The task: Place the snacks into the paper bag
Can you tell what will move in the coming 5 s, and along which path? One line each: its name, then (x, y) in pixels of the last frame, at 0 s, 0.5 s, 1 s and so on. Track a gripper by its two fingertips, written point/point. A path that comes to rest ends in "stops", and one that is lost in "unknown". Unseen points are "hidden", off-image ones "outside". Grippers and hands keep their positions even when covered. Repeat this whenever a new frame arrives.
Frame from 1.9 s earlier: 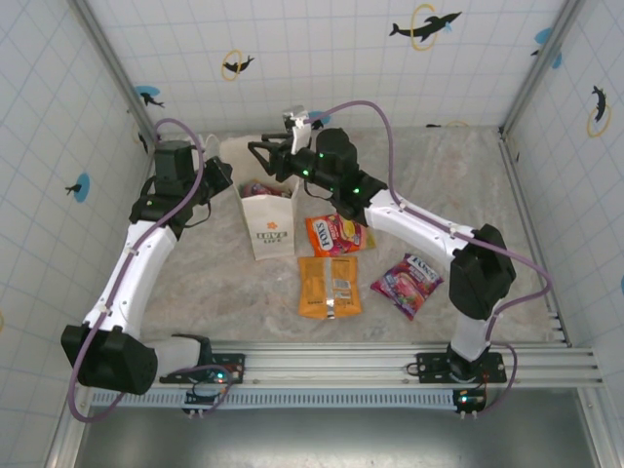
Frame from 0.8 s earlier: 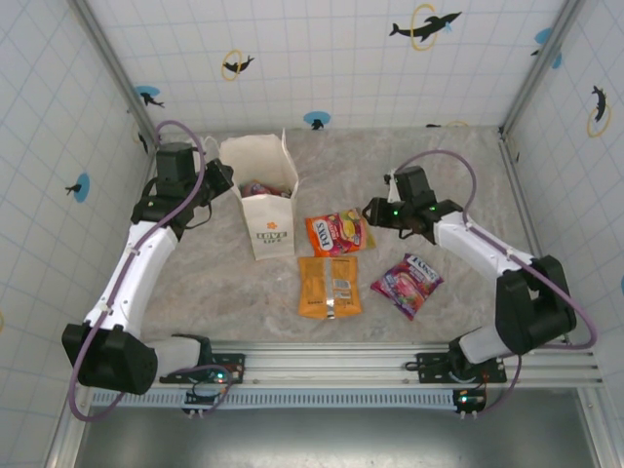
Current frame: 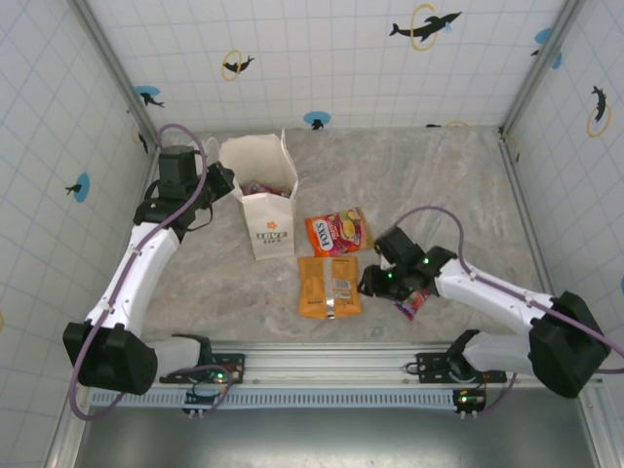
orange and green chip packet: (329, 287) (329, 287) (329, 287) (334, 281) (355, 254) (355, 216) (315, 167) (266, 116) (243, 130) (245, 140) (245, 148)
robot's right gripper: (358, 289)/(375, 292) (351, 302)/(366, 308) (343, 300)/(357, 306) (355, 297)/(355, 297) (367, 263)/(367, 264) (366, 213)/(366, 213) (335, 146)/(335, 146) (288, 84)/(289, 84) (255, 110)/(255, 110) (254, 121)/(259, 119) (260, 134)/(271, 129)

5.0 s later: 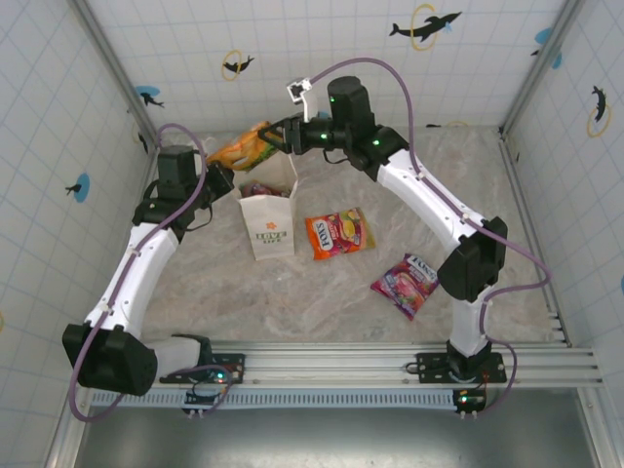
orange and green chip packet: (245, 148) (247, 147) (247, 147) (246, 147) (245, 148) (249, 147) (261, 143) (269, 141) (265, 150) stops
robot's left gripper: (230, 174)/(233, 172) (230, 174)/(232, 173) (230, 174)/(232, 173) (230, 174)/(232, 173) (230, 174)/(232, 173) (230, 174)/(232, 173) (229, 174)/(232, 173) (228, 173)/(233, 170) (219, 172)/(234, 168) (223, 158)/(243, 170) (241, 129)/(257, 147)
robot's right gripper: (260, 134)/(271, 130) (271, 144)/(284, 135) (288, 123)/(299, 104) (268, 142)/(274, 119) (254, 147)/(258, 125) (256, 129)/(256, 128) (269, 130)/(270, 129) (283, 136)/(285, 130) (275, 146)/(277, 135) (274, 144)/(275, 140) (272, 147)/(272, 143)

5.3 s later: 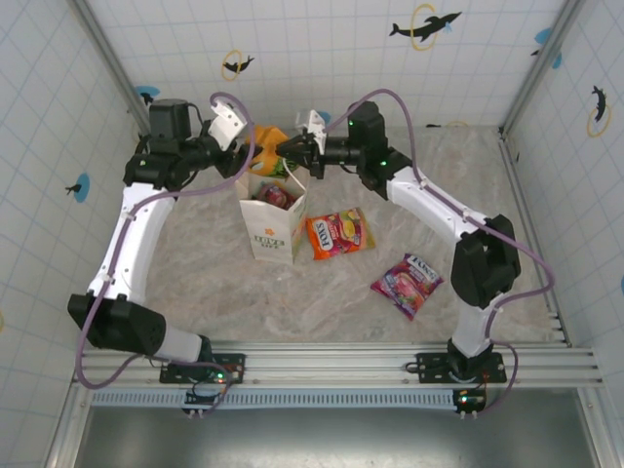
orange and green chip packet: (263, 152) (264, 141) (262, 133) (259, 140) (271, 157) (283, 173) (291, 182) stops
robot's left gripper: (248, 133)/(261, 150) (255, 139)/(255, 139) (242, 128)/(242, 128) (244, 136)/(244, 136) (255, 149)/(255, 149) (257, 153)/(268, 145) (220, 145)/(236, 138) (230, 179)/(245, 172) (233, 186)/(245, 178) stops
robot's right gripper: (277, 152)/(277, 148) (292, 158)/(294, 151) (301, 165)/(304, 158) (298, 172)/(302, 164) (301, 176)/(305, 169) (303, 179)/(308, 170) (309, 178)/(318, 166) (339, 186)/(353, 180) (344, 223)/(363, 212) (349, 261)/(354, 237) (343, 257)/(344, 232)

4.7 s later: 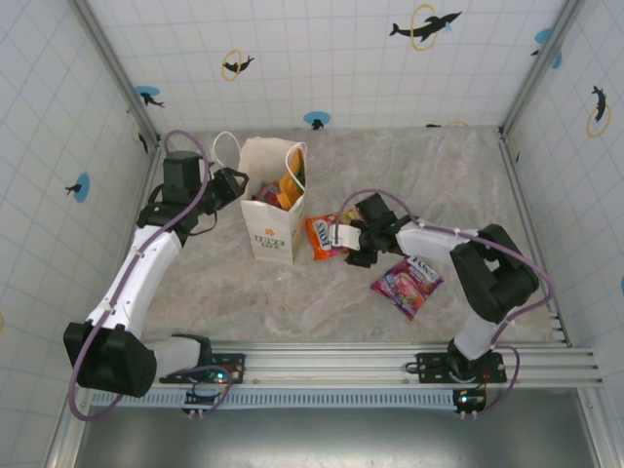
orange Fox's candy packet: (339, 234) (338, 233) (340, 225) (348, 211) (351, 170) (324, 161) (290, 161) (255, 161) (266, 178) (275, 187) (276, 187)
robot's right gripper: (346, 260)/(348, 236) (341, 252)/(342, 229) (341, 238)/(341, 234) (349, 225)/(351, 220) (357, 180)/(361, 177) (304, 146)/(308, 143) (256, 149)/(260, 146) (245, 151)/(253, 147) (240, 152)/(254, 143) (282, 149)/(299, 139) (380, 222)/(402, 225)

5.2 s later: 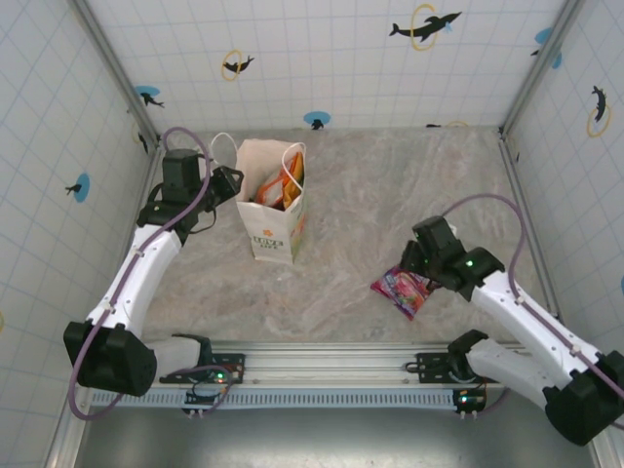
purple Fox's candy packet: (407, 286) (407, 286) (406, 282) (405, 278) (410, 254) (404, 235) (396, 228) (392, 223) (393, 221) (394, 218) (392, 215)
robot's left gripper: (234, 179)/(242, 174) (237, 179)/(244, 175) (236, 179)/(244, 174) (234, 178)/(242, 174) (235, 185)/(247, 181) (222, 169)/(245, 185) (249, 182)/(260, 207) (265, 194)/(270, 212) (270, 204)/(273, 213) (277, 211)/(277, 211) (293, 207)/(293, 213)
robot's right gripper: (404, 254)/(428, 262) (418, 282)/(439, 300) (412, 281)/(423, 292) (419, 278)/(420, 279) (419, 249)/(420, 250) (413, 231)/(414, 231) (402, 223)/(403, 224) (401, 218)/(402, 218) (402, 217)/(403, 217) stops

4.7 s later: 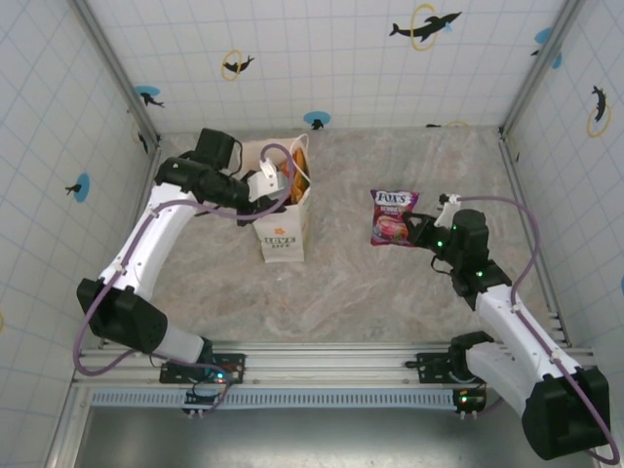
purple Fox's candy packet: (394, 217) (391, 213) (365, 174) (313, 139) (268, 129) (255, 137) (273, 182) stops
robot's left gripper: (284, 210)/(284, 210) (293, 192)/(297, 211) (253, 161)/(272, 169) (211, 153)/(232, 149) (207, 159)/(226, 153) (204, 161)/(220, 154) (215, 159)/(230, 153) (226, 154)/(232, 149) (231, 152)/(236, 148) (235, 150)/(235, 150) (244, 132)/(244, 132)
robot's right gripper: (403, 215)/(404, 215) (400, 210)/(401, 210) (375, 175)/(376, 175) (327, 149)/(328, 148) (278, 138)/(280, 137) (264, 142)/(269, 141) (259, 143)/(278, 136) (313, 117)/(330, 116) (299, 136)/(311, 139) (284, 148)/(292, 150) (291, 129)/(292, 129)

